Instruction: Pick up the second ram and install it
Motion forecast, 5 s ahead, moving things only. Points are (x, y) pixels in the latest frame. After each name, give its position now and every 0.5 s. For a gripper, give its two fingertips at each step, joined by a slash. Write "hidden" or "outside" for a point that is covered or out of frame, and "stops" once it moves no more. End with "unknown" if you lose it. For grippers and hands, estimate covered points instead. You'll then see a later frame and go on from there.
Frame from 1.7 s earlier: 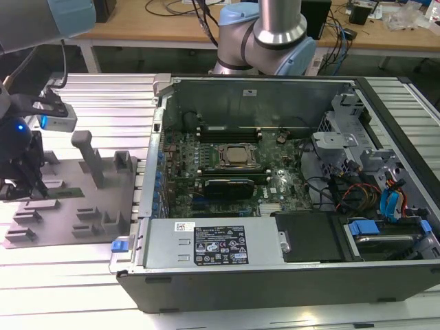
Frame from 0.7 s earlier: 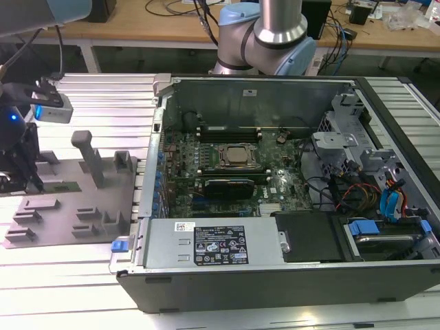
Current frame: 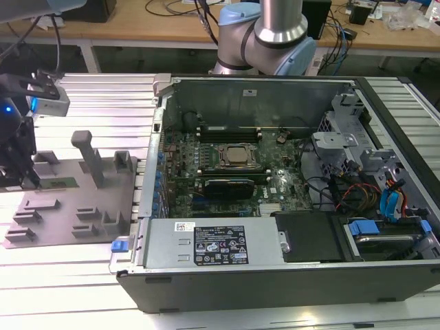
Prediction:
green RAM stick: (34, 184) (29, 178) (25, 172) (20, 167) (16, 162) (11, 155) (5, 148) (2, 142) (0, 138) (10, 138) (19, 138)
gripper: (25, 190)/(25, 191) (22, 185)/(21, 185) (16, 177)/(16, 178) (13, 172)/(12, 173) (8, 165)/(8, 166) (5, 160)/(4, 161) outside outside outside outside (2, 139)/(1, 140)

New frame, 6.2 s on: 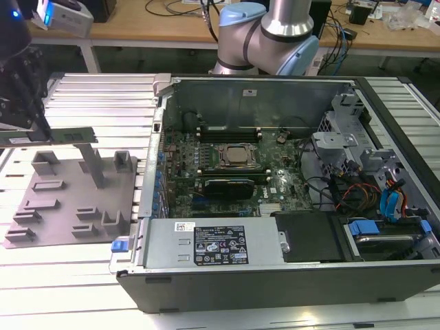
green RAM stick: (43, 138) (55, 137) (68, 137) (81, 137) (93, 137) (109, 137) (124, 136) (140, 136) (155, 136) (168, 136) (180, 136)
gripper: (38, 139)/(38, 139) (56, 139)/(55, 139) (70, 138)/(69, 139) (83, 138)/(83, 139) (92, 138)/(92, 139) (105, 138)/(105, 139) (120, 138)/(120, 139) (140, 138)/(140, 139) (155, 138)/(155, 139) (164, 138)/(164, 139) (178, 138)/(178, 138)

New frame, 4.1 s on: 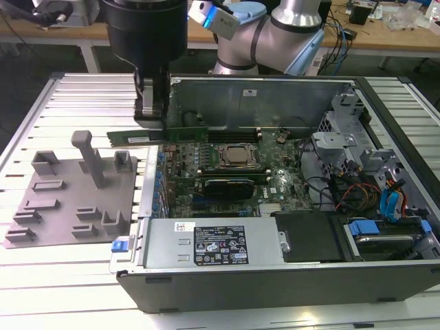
green RAM stick: (158, 136) (170, 136) (183, 136) (195, 136) (205, 136) (215, 136) (224, 134) (228, 133) (231, 129) (235, 130) (240, 133)
gripper: (157, 138)/(157, 139) (167, 138)/(167, 138) (180, 138)/(180, 138) (195, 138)/(195, 138) (203, 138)/(203, 138) (215, 137)/(215, 138) (224, 135)/(224, 136) (226, 135)/(226, 135) (230, 131)/(230, 132) (232, 131)/(232, 132) (237, 135)/(237, 136)

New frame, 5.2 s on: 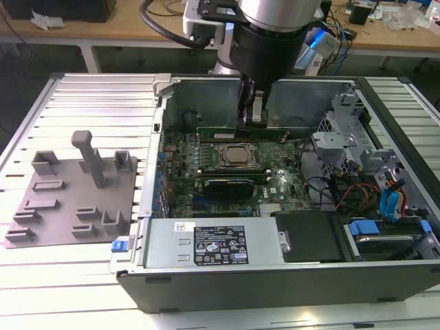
green RAM stick: (241, 135) (246, 138) (251, 140) (253, 142) (256, 143) (256, 143) (256, 143) (256, 144) (255, 145) (253, 151) (252, 155)
gripper: (239, 136)/(239, 137) (243, 140)/(243, 140) (248, 142)/(248, 143) (251, 144)/(251, 144) (254, 146)/(254, 147) (253, 146)/(253, 147) (253, 146)/(253, 147) (253, 146)/(253, 147) (252, 147)/(253, 148) (251, 153)/(251, 154) (250, 158)/(250, 158)

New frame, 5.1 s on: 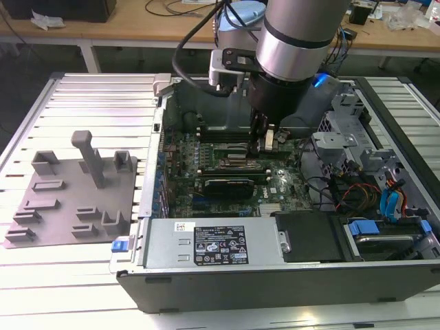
green RAM stick: (252, 155) (251, 155) (250, 156) (249, 159) (248, 160) (247, 155) (245, 153) (243, 154) (239, 160) (238, 163) (237, 165)
gripper: (250, 158)/(250, 159) (249, 159)/(249, 160) (248, 158)/(248, 159) (247, 163)/(247, 164) (246, 165)/(246, 166) (245, 160)/(245, 161) (244, 156)/(244, 157) (240, 158)/(240, 159) (237, 165)/(237, 165) (234, 169)/(234, 170) (233, 172)/(233, 172)

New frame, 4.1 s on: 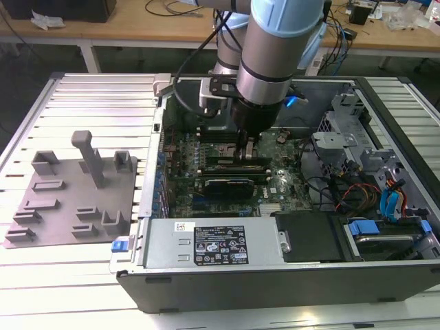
green RAM stick: (239, 162) (238, 163) (237, 165) (236, 167) stops
gripper: (236, 166)/(236, 166) (234, 170)/(234, 171) (233, 172)/(233, 173) (232, 174)/(232, 174) (232, 174)/(232, 174) (232, 174)/(232, 175) (232, 175)/(232, 175) (232, 172)/(232, 176) (233, 160)/(233, 163) (234, 156)/(234, 156) (234, 155)/(234, 155)

